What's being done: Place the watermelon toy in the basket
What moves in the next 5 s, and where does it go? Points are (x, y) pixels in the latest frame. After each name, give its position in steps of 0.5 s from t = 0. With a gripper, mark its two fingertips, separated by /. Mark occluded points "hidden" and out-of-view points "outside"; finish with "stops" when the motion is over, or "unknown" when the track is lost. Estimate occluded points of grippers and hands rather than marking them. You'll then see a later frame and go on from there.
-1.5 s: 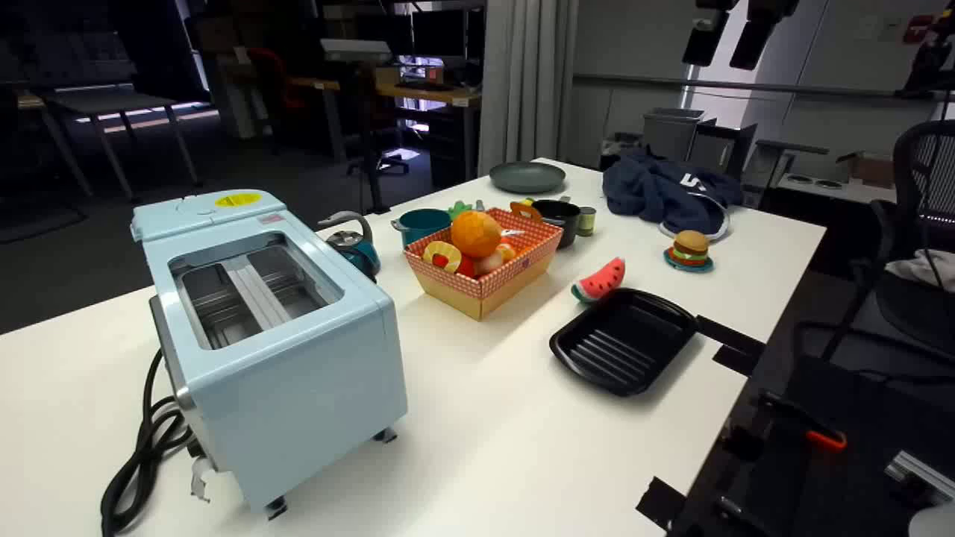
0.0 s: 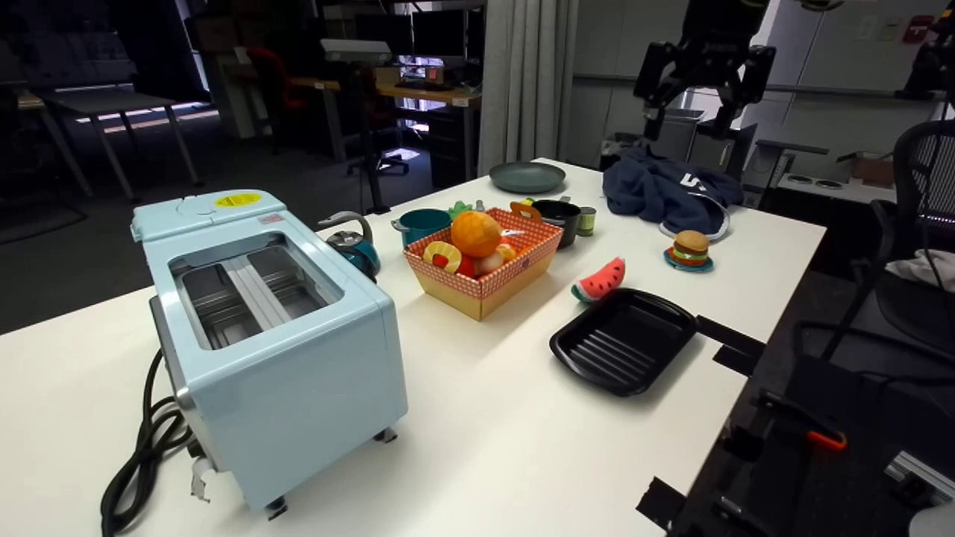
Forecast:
watermelon slice toy: (600, 280) (600, 280) (600, 280) (600, 280) (600, 280) (600, 280) (600, 280) (601, 280) (600, 268) (570, 194) (539, 149)
gripper: (715, 138)/(654, 139) (704, 162)/(643, 162) (703, 161)/(642, 162) (679, 194)/(623, 194) (658, 228)/(607, 229) (641, 247)/(593, 248) (629, 265)/(582, 268) (630, 277)/(598, 280) (616, 265)/(608, 265) (588, 198)/(583, 198) (555, 149)/(550, 147)

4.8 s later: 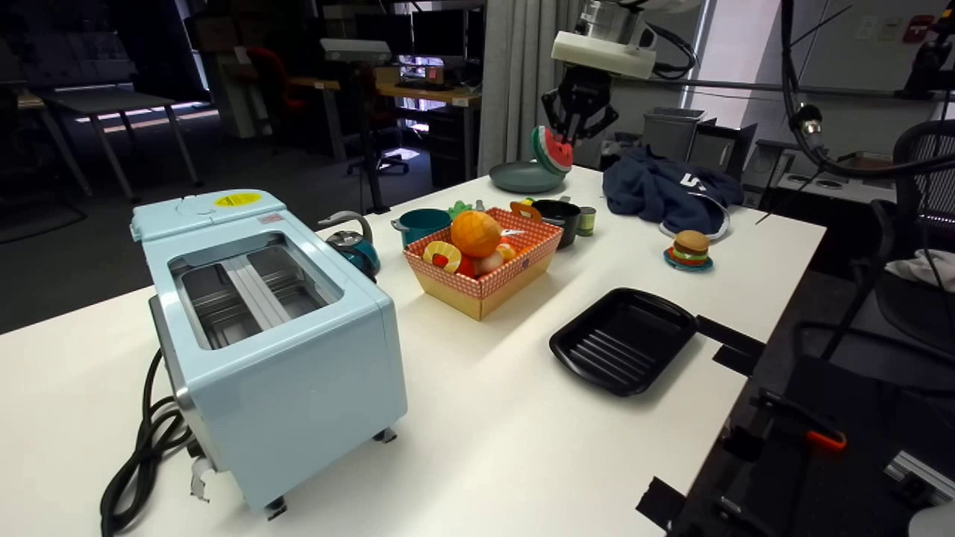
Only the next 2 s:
watermelon slice toy: (552, 149) (522, 150) (513, 178) (522, 215) (529, 233)
gripper: (567, 156)/(562, 155) (536, 155)/(531, 154) (527, 183)/(522, 182) (543, 194)/(520, 191) (570, 168)/(527, 160)

